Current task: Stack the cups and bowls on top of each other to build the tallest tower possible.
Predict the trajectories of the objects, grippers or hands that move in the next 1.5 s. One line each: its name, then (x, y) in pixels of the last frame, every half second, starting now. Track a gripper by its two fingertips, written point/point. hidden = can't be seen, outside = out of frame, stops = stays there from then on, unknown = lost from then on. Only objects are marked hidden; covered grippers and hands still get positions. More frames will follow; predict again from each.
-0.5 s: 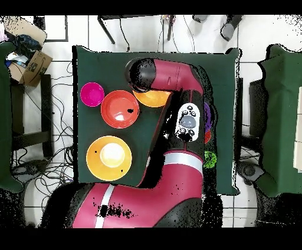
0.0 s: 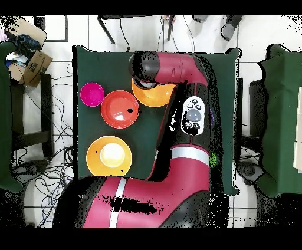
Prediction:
gripper: (155, 73)/(163, 77) (146, 72)/(155, 76) (137, 77)/(145, 80) (134, 78)/(142, 81)

